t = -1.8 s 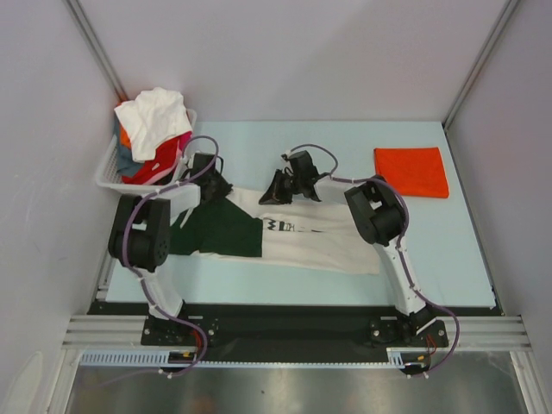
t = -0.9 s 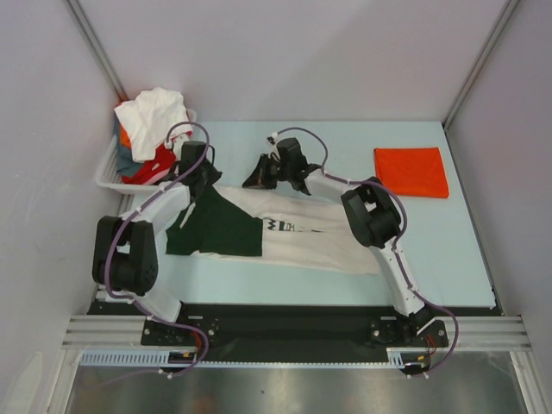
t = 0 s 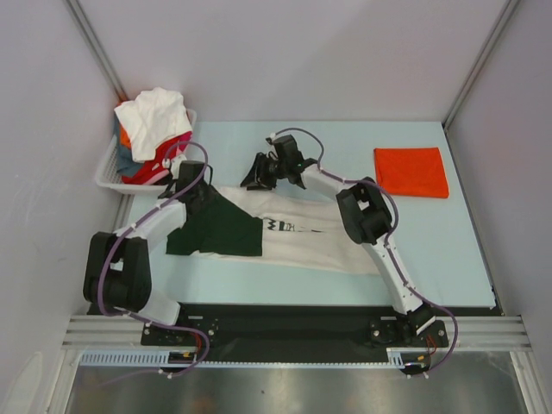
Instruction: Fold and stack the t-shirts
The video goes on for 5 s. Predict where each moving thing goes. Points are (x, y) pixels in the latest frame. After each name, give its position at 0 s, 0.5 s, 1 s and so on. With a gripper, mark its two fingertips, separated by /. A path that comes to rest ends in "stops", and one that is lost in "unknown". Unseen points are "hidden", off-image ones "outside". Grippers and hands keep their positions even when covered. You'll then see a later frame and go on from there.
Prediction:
robot's left gripper: (207, 198)/(211, 195) (204, 205)/(210, 202) (220, 209)/(226, 206) (263, 203)/(267, 201) (269, 210)/(271, 209) (269, 209)/(271, 209) (269, 218)/(270, 218) (269, 220)/(271, 219) (252, 199)/(261, 197) (266, 209)/(272, 207) (266, 206)/(272, 204)
robot's right gripper: (243, 186)/(248, 188) (260, 175)/(266, 176) (279, 196)/(285, 197) (286, 202)/(289, 203) (285, 226)/(287, 227) (299, 227)/(300, 228) (306, 227)/(306, 227) (309, 226)/(311, 227) (304, 199)/(309, 201) (277, 208)/(278, 208) (321, 203)/(321, 203)

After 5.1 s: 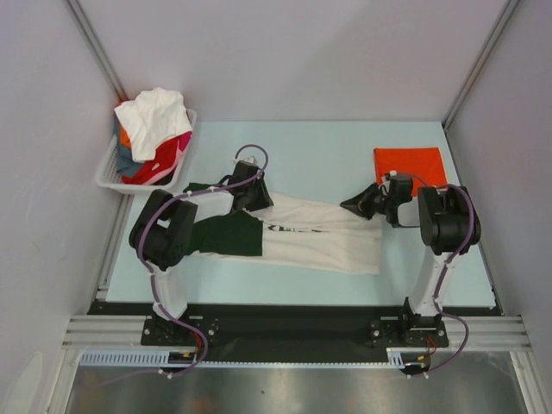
cream and green t-shirt: (276, 230) (276, 230) (276, 230) (276, 230) (278, 230) (279, 230) (279, 230) (279, 230) (282, 224) (293, 211) (283, 206)
robot's left gripper: (266, 206)/(272, 204) (259, 202)/(268, 199) (260, 194)/(268, 192) (260, 194)/(269, 193) (260, 193)/(271, 192) (223, 179)/(237, 175) (200, 187)/(212, 183) (207, 186)/(212, 184) (220, 174)/(220, 174) (257, 145)/(257, 145) (282, 134)/(282, 134)
robot's right gripper: (341, 204)/(341, 204) (351, 188)/(359, 194) (371, 205)/(380, 210) (376, 209)/(381, 211) (386, 213)/(386, 213) (386, 214)/(386, 214) (386, 214)/(386, 214) (385, 214)/(385, 214) (386, 219)/(386, 219) (375, 234)/(375, 234) (325, 263)/(325, 263)

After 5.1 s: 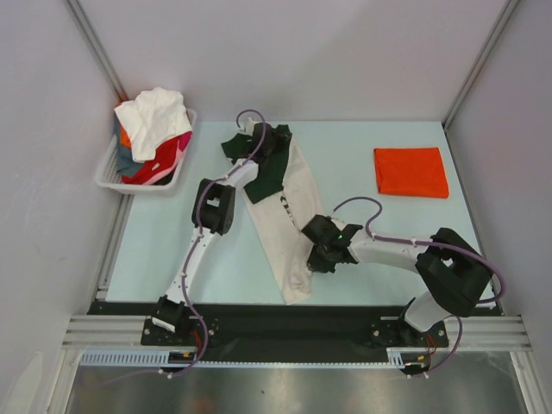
cream and green t-shirt: (279, 205) (291, 211) (295, 211) (293, 211) (293, 211) (295, 210) (302, 206) (302, 206) (302, 206) (303, 209) (305, 211)
robot's left gripper: (291, 135)/(291, 135) (327, 147)/(327, 147) (315, 142)/(318, 138) (303, 122)/(317, 112) (258, 145)/(276, 135) (254, 177)/(271, 169) (255, 183)/(272, 175) (244, 221)/(262, 215) (252, 251)/(270, 247) (263, 265)/(275, 263) (266, 277)/(276, 275)
robot's right gripper: (311, 269)/(311, 269) (316, 271)/(330, 277) (344, 216)/(355, 223) (338, 168)/(345, 175) (326, 152)/(332, 158) (333, 150)/(333, 150) (338, 144)/(342, 151) (340, 198)/(346, 205) (323, 261)/(331, 265) (335, 273)/(335, 273) (347, 278)/(354, 282)

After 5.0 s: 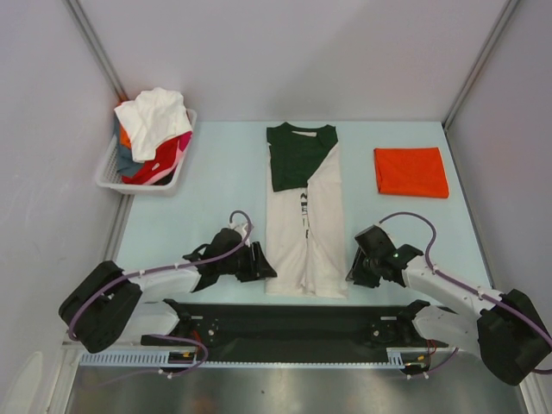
cream and green t-shirt: (305, 211) (305, 211) (305, 211) (305, 206) (305, 187) (304, 181) (304, 178) stops
robot's left gripper: (266, 277)/(276, 275) (269, 285)/(271, 284) (265, 291)/(266, 291) (267, 279)/(267, 279) (274, 213)/(274, 213) (271, 189)/(271, 189) (271, 180)/(271, 180) (262, 188)/(277, 175) (261, 222)/(275, 214) (263, 226)/(274, 220) (266, 225)/(271, 222)
robot's right gripper: (347, 278)/(354, 282) (344, 287)/(348, 289) (344, 296)/(345, 296) (349, 267)/(349, 267) (347, 216)/(347, 216) (344, 185)/(344, 185) (345, 175)/(345, 175) (339, 177)/(354, 187) (341, 216)/(352, 222) (339, 223)/(347, 228) (341, 225)/(343, 226)

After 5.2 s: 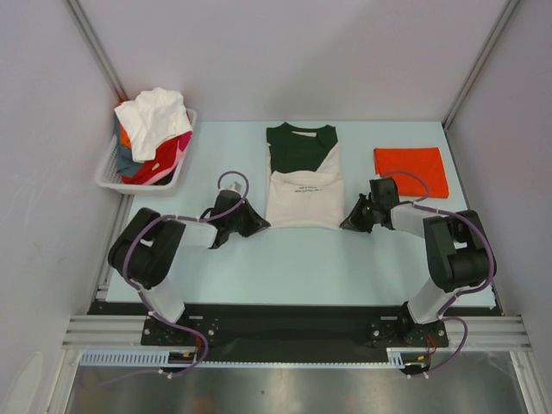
cream and green t-shirt: (304, 176) (303, 174) (301, 175) (300, 182) (298, 183) (297, 190) (295, 213) (294, 220) stops
robot's left gripper: (269, 224)/(269, 224) (268, 211)/(268, 211) (262, 196)/(262, 196) (261, 199)/(261, 199) (257, 173)/(257, 173) (257, 202)/(257, 202) (250, 266)/(250, 266) (239, 258)/(257, 253) (246, 222)/(262, 218) (255, 217)/(264, 215) (261, 215)/(261, 215)
robot's right gripper: (342, 225)/(342, 225) (345, 210)/(345, 210) (352, 192)/(352, 192) (349, 185)/(349, 185) (340, 156)/(340, 156) (340, 189)/(340, 189) (338, 257)/(338, 257) (339, 249)/(350, 253) (338, 218)/(348, 222) (334, 215)/(342, 218) (332, 215)/(338, 217)

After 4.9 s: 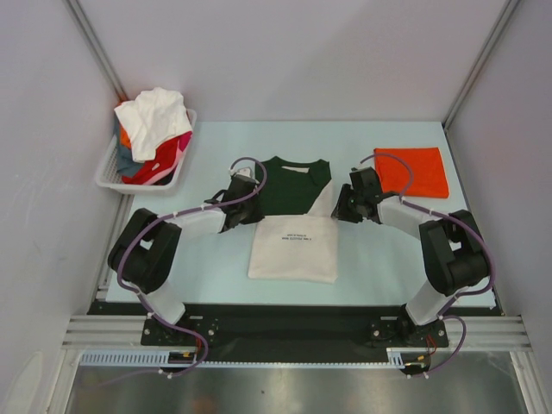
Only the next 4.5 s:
robot's left gripper: (261, 215)/(261, 215) (261, 215)/(261, 215) (259, 215)/(259, 215) (251, 213)/(251, 213) (253, 213)/(255, 213) (244, 216)/(258, 213) (259, 223)/(261, 223) (253, 223)/(263, 220) (242, 262)/(257, 260) (248, 272)/(258, 271)
robot's right gripper: (333, 215)/(339, 217) (332, 216)/(339, 219) (330, 216)/(330, 216) (328, 210)/(328, 210) (330, 210)/(332, 211) (329, 211)/(336, 213) (330, 223)/(330, 223) (333, 222)/(339, 223) (330, 268)/(341, 270) (326, 278)/(334, 280)

